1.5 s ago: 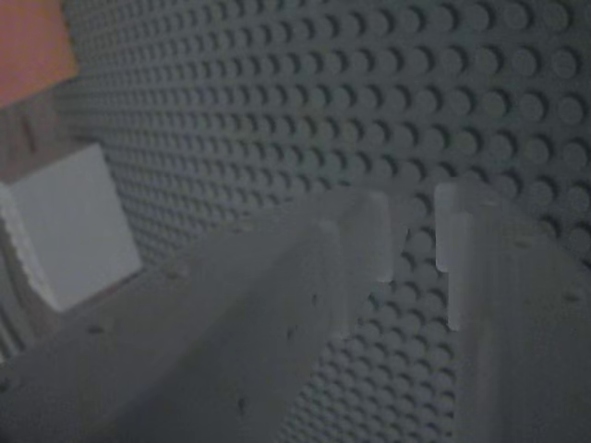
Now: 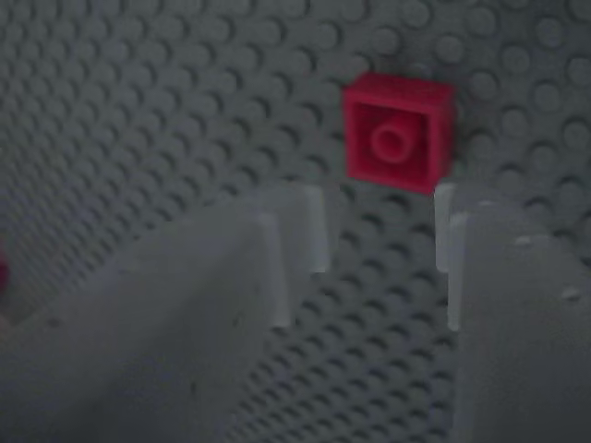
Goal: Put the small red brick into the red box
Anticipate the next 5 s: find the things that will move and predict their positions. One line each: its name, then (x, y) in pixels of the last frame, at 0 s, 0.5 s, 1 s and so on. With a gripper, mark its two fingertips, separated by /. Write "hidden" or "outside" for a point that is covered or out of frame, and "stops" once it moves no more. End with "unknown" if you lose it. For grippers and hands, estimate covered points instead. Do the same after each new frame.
small red brick: (398, 133) (371, 178) (370, 199) (370, 207) (371, 208) (381, 192) (396, 163) (412, 135) hidden hidden hidden
white robot gripper: (327, 228)/(437, 228) (230, 221)/(437, 227) (282, 224)/(437, 227) (304, 225)/(437, 227) (306, 226)/(438, 227) (310, 226)/(437, 227) (317, 227)/(437, 227) (323, 227)/(436, 227) (348, 230)/(436, 227) (374, 233)/(437, 227) (389, 235)/(437, 227)

